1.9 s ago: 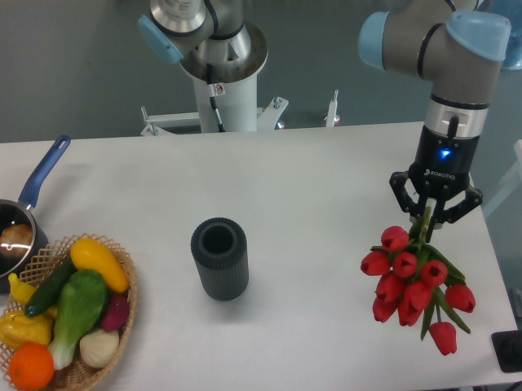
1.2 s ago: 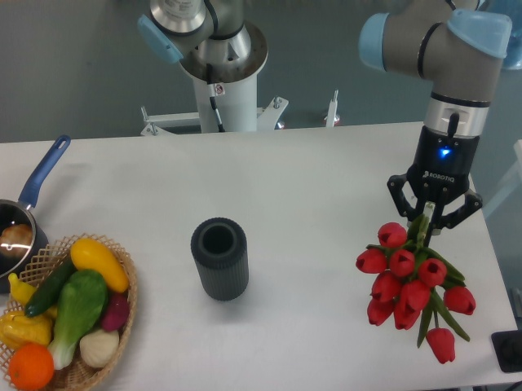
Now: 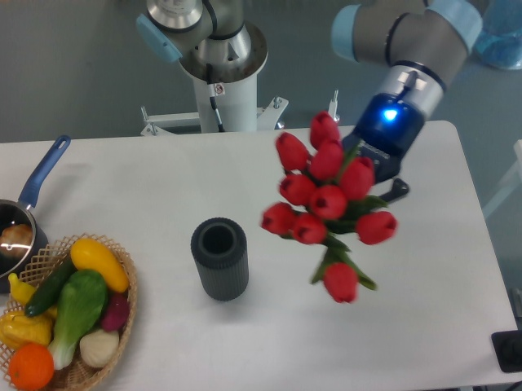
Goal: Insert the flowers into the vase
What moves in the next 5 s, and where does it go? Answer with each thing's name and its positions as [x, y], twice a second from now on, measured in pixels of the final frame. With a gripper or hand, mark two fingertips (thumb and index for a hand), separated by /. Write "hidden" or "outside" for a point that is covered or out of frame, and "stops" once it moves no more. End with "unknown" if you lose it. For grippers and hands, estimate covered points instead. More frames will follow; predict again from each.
red tulip bouquet: [330, 204] [249, 191] [229, 181] [208, 171] [200, 168] [197, 171] [195, 179] [195, 187] [199, 196] [209, 203] [208, 209]
gripper: [337, 230]/[323, 222] [267, 224]/[255, 215] [231, 210]/[220, 200] [220, 207]/[210, 197] [216, 211]/[206, 201] [213, 212]/[203, 202] [211, 218]/[202, 209] [208, 222]/[199, 212] [212, 229]/[203, 219] [221, 231]/[212, 221] [224, 238]/[214, 227]

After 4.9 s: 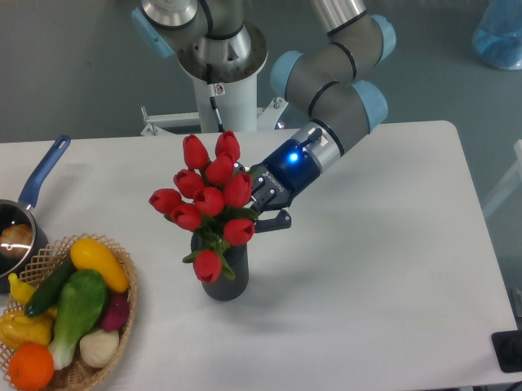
red tulip bouquet: [209, 209] [201, 213] [201, 215] [198, 222] [197, 228] [198, 230] [199, 231] [200, 241] [197, 248] [201, 244] [204, 241]
gripper: [223, 238]/[214, 228] [221, 239]/[212, 228] [220, 240]/[211, 230] [220, 242]/[211, 232] [222, 246]/[213, 236] [222, 247]/[213, 236] [222, 247]/[213, 237] [225, 249]/[213, 235] [229, 251]/[213, 232] [237, 252]/[218, 231] [267, 253]/[229, 217]

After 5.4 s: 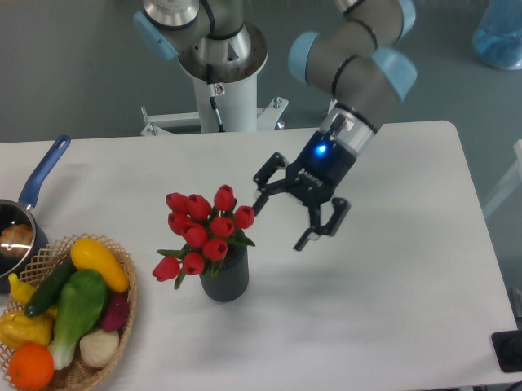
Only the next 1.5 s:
human hand: outside outside [194, 337]/[248, 307] [196, 287]/[254, 259]
gripper: [293, 248]/[253, 216] [391, 211]/[335, 195] [454, 129]/[397, 132] [471, 76]/[419, 71]

